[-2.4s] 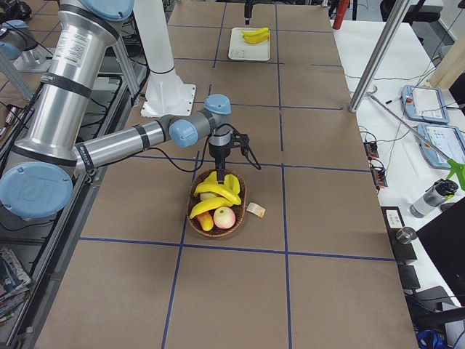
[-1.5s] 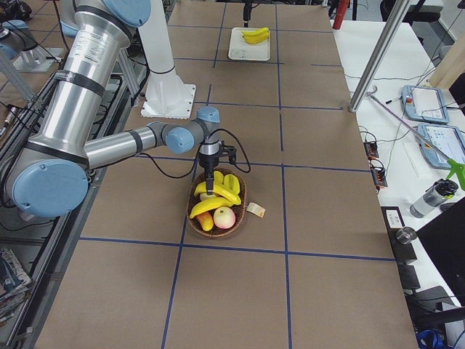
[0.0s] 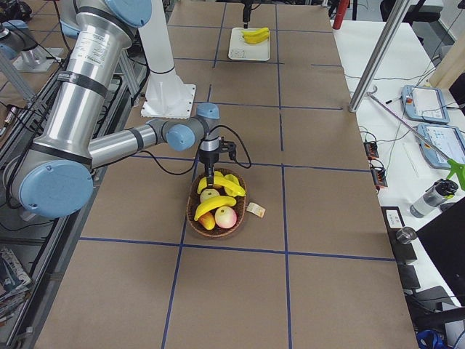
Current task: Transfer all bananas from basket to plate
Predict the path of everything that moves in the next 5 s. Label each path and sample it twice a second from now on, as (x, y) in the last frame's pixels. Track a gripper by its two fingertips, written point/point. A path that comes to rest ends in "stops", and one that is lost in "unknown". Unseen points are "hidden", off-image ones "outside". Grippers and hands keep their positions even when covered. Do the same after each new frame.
yellow banana: (224, 184) (230, 171) (237, 157) (244, 142) (247, 127) (248, 111) (247, 93) (245, 80) (242, 74) stops
robot's left gripper: (248, 24)/(245, 30) (247, 24)/(245, 31) (247, 25)/(244, 32) (245, 31)/(242, 37) (243, 39)/(241, 44) (247, 51)/(247, 55) (249, 63)/(250, 65) (252, 68)/(255, 69) (251, 71)/(255, 72) (246, 76)/(249, 76) (245, 79)/(248, 79)
robot's right gripper: (209, 182)/(210, 189) (216, 169)/(216, 175) (226, 146)/(225, 153) (233, 132)/(231, 140) (237, 115)/(236, 124) (238, 100)/(236, 109) (239, 83)/(238, 91) (234, 69)/(233, 77) (232, 65)/(231, 73) stops

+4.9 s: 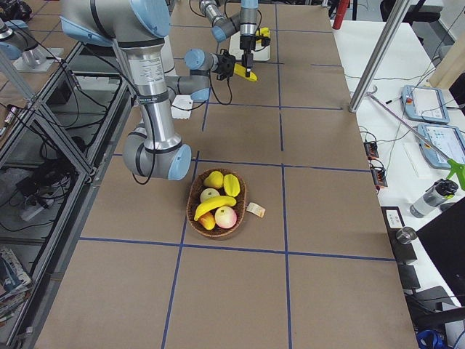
yellow banana: (241, 71) (242, 71) (242, 71) (243, 70) (247, 66) (250, 54) (252, 43) (249, 35) (251, 37) (252, 38) (253, 40)
robot's left gripper: (245, 79)/(248, 79) (245, 80)/(247, 80) (246, 80)/(247, 80) (247, 79)/(249, 79) (255, 76)/(256, 76) (261, 66)/(263, 68) (261, 49)/(262, 52) (255, 38)/(256, 41) (258, 35)/(261, 37) (261, 38)/(265, 40) (260, 41)/(263, 43)
robot's right gripper: (232, 63)/(231, 71) (232, 63)/(231, 71) (232, 62)/(231, 72) (233, 58)/(230, 76) (232, 60)/(229, 78) (234, 73)/(229, 89) (237, 88)/(231, 102) (238, 98)/(234, 111) stops

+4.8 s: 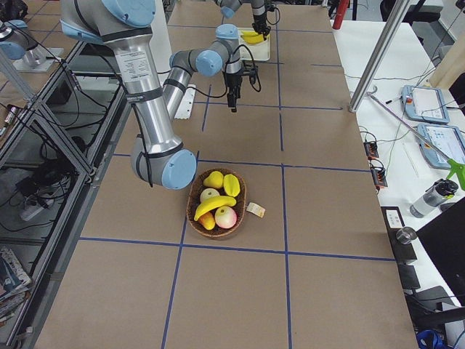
robot's left gripper: (261, 40)/(264, 42) (260, 42)/(263, 43) (260, 40)/(265, 42) (260, 35)/(269, 39) (260, 34)/(268, 38) (256, 27)/(261, 33) (250, 30)/(253, 37) (248, 33)/(250, 40) stops
robot's right gripper: (238, 99)/(234, 112) (238, 99)/(234, 112) (238, 98)/(234, 111) (238, 98)/(235, 110) (238, 99)/(234, 112) (235, 106)/(232, 119) (232, 116)/(231, 129) (228, 125)/(229, 139) (224, 140)/(227, 156) (218, 170)/(224, 188) (214, 182)/(219, 201)

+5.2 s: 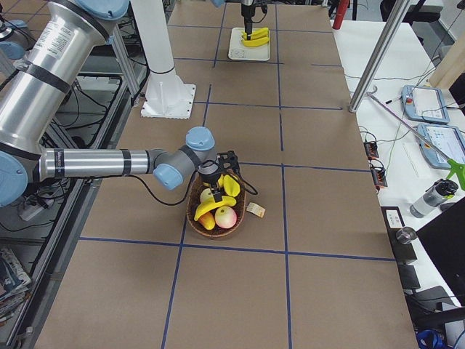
yellow banana: (214, 204) (214, 204) (214, 204) (214, 204) (214, 204) (214, 204) (216, 201) (221, 195) (232, 181) (242, 167) (244, 138)
robot's right gripper: (213, 182)/(219, 200) (211, 177)/(218, 194) (210, 190)/(222, 203) (208, 193)/(219, 208) (203, 197)/(213, 211) (203, 202)/(211, 211) (206, 206)/(211, 212) (210, 199)/(216, 206) (217, 188)/(222, 195) (230, 167)/(233, 175) (234, 138)/(236, 146)

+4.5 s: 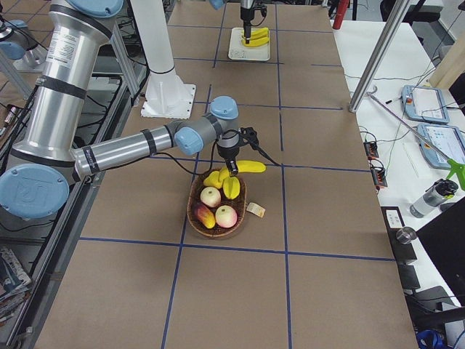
yellow banana: (242, 167) (244, 138) (245, 114) (245, 99) (243, 91) (240, 88) (238, 86) stops
robot's left gripper: (245, 39)/(247, 46) (245, 42)/(245, 48) (244, 46)/(244, 51) (245, 58)/(247, 61) (247, 69)/(250, 70) (247, 76)/(252, 75) (244, 84)/(249, 82) (242, 90)/(248, 89) stops
robot's right gripper: (230, 168)/(233, 175) (234, 139)/(236, 147) (235, 110)/(236, 118) (236, 94)/(236, 102) (234, 89)/(234, 97) (231, 83)/(231, 91) (229, 83)/(228, 91) (229, 81)/(228, 89) (229, 81)/(228, 89) (229, 81)/(229, 89) (229, 77)/(229, 90)

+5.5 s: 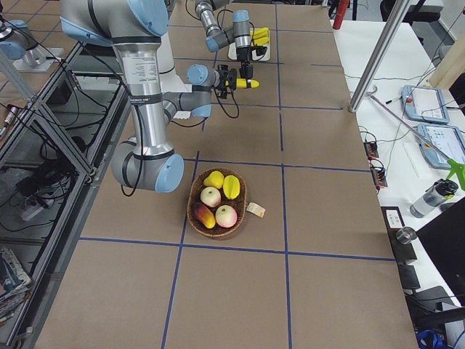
yellow banana: (240, 83) (242, 74) (243, 66) (245, 57) (248, 45) (254, 38) (260, 33) (260, 36) (258, 41) (258, 43) (257, 46)
robot's left gripper: (247, 90)/(249, 90) (254, 85)/(257, 85) (256, 76)/(258, 78) (249, 63)/(251, 66) (253, 52)/(255, 55) (265, 36)/(268, 39) (270, 32)/(275, 34) (267, 37)/(272, 38) (267, 41)/(272, 42) (264, 42)/(270, 43) (259, 41)/(270, 43)
robot's right gripper: (230, 75)/(229, 93) (233, 80)/(231, 98) (234, 90)/(230, 107) (230, 99)/(225, 114) (230, 112)/(228, 126) (229, 123)/(230, 138) stops

